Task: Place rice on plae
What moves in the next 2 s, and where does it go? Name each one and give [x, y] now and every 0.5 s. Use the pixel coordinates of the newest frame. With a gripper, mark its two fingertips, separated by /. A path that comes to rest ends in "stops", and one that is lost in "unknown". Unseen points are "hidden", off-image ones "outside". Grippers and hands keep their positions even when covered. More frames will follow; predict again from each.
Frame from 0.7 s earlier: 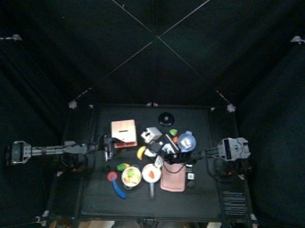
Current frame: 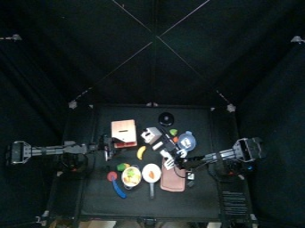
white slotted spatula: [173, 161] [177, 166] [181, 171] stops
right gripper: [175, 159]/[174, 157] [179, 165]/[179, 162] [183, 171]/[183, 168] [185, 174]/[185, 171] [185, 175]/[185, 170]

